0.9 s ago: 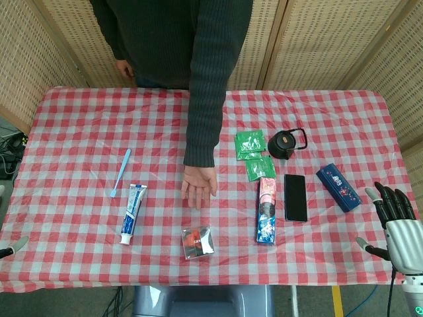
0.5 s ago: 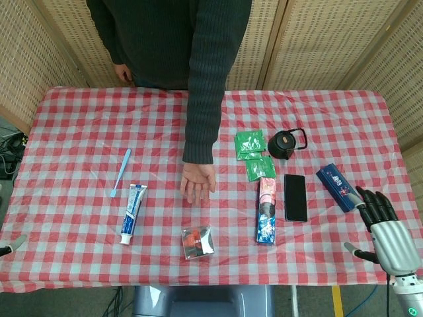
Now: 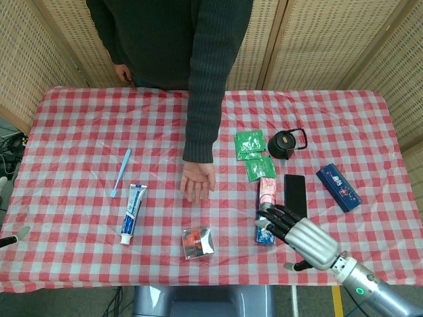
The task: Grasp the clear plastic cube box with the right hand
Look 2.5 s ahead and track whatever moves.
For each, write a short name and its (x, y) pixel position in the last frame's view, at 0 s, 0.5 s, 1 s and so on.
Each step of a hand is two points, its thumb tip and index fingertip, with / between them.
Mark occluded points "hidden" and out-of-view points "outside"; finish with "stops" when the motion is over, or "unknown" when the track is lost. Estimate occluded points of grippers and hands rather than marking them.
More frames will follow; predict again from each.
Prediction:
clear plastic cube box: (198, 242) (198, 242) (197, 244) (188, 236) (180, 197) (199, 185)
right robot hand: (285, 265)/(255, 223) (242, 267)/(204, 232) (213, 264)/(180, 234) (195, 252)/(171, 223) (191, 216)/(167, 179) (204, 203)/(186, 165)
left robot hand: (29, 227)/(6, 178) (25, 221)/(2, 172) (23, 218)/(0, 170) stops

